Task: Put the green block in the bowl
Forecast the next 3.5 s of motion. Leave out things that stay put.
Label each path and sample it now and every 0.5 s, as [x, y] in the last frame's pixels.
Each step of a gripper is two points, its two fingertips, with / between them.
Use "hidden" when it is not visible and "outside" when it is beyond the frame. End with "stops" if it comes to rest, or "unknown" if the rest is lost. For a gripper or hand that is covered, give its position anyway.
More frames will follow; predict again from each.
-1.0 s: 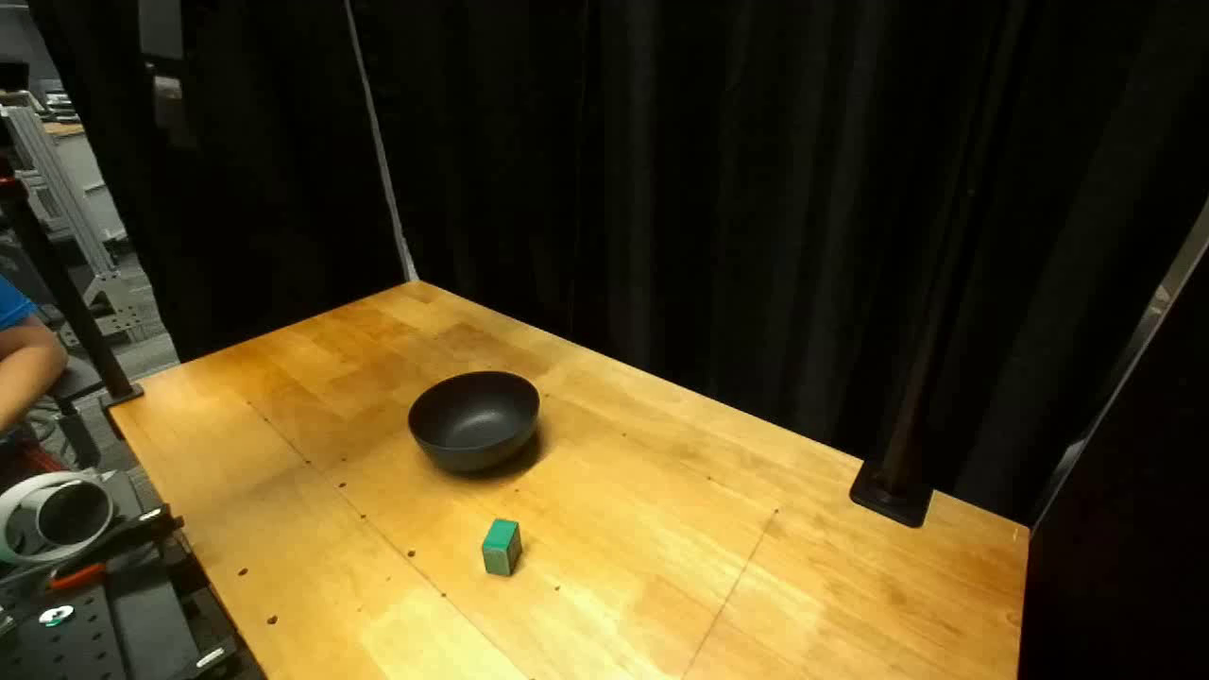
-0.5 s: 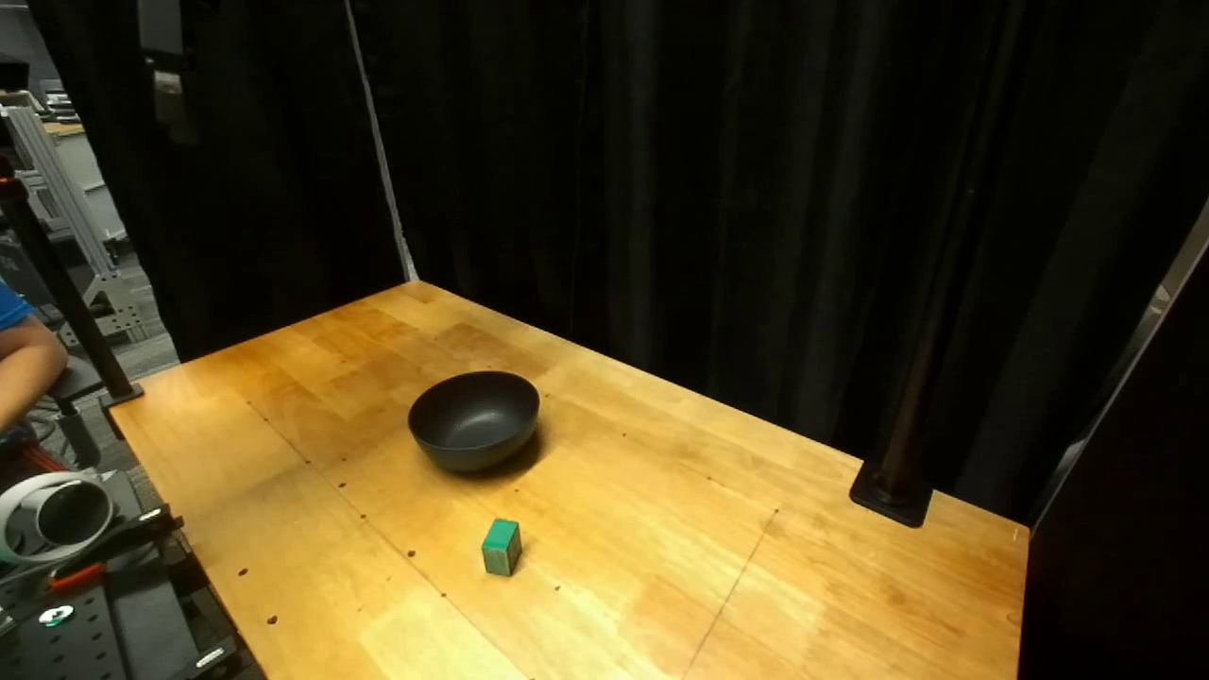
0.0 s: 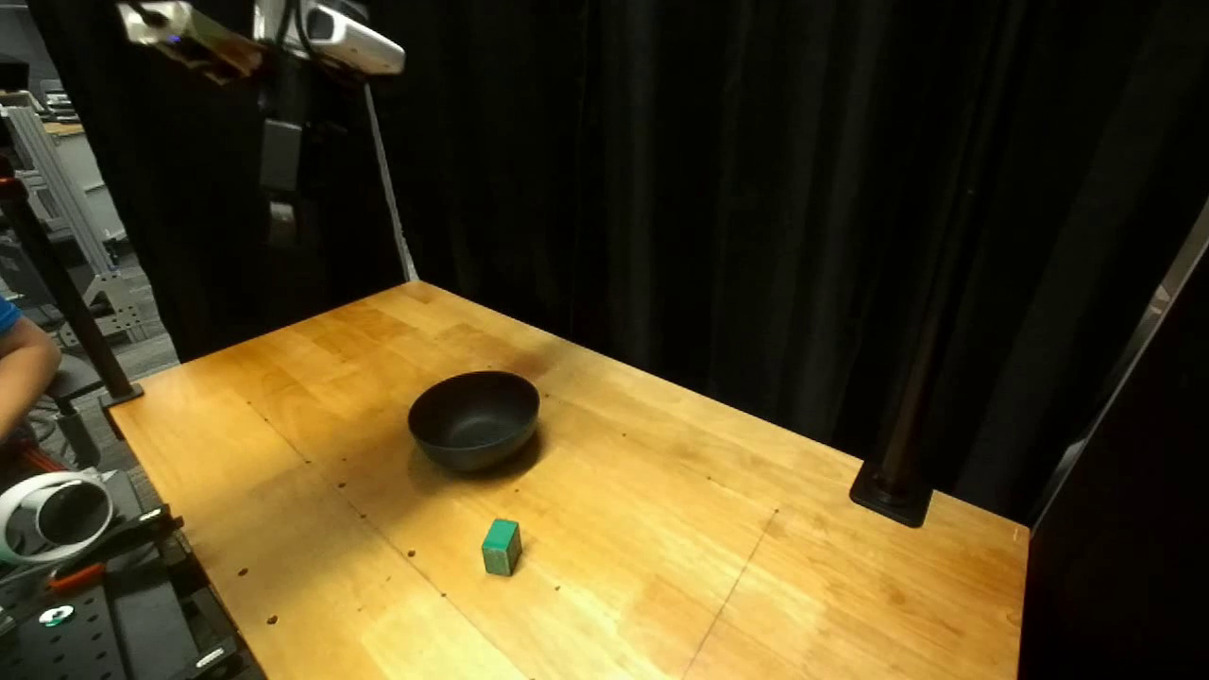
green block: [501, 548] [501, 548] [501, 548] [501, 548] [501, 548] [505, 544] [498, 507] [460, 376]
gripper: [288, 246]/[310, 242] [393, 407]/[433, 371] [421, 514]/[471, 467] [426, 571]/[477, 523] [457, 566]/[504, 519] [484, 565]/[512, 536] [483, 551]/[504, 530] [463, 396]/[481, 379]

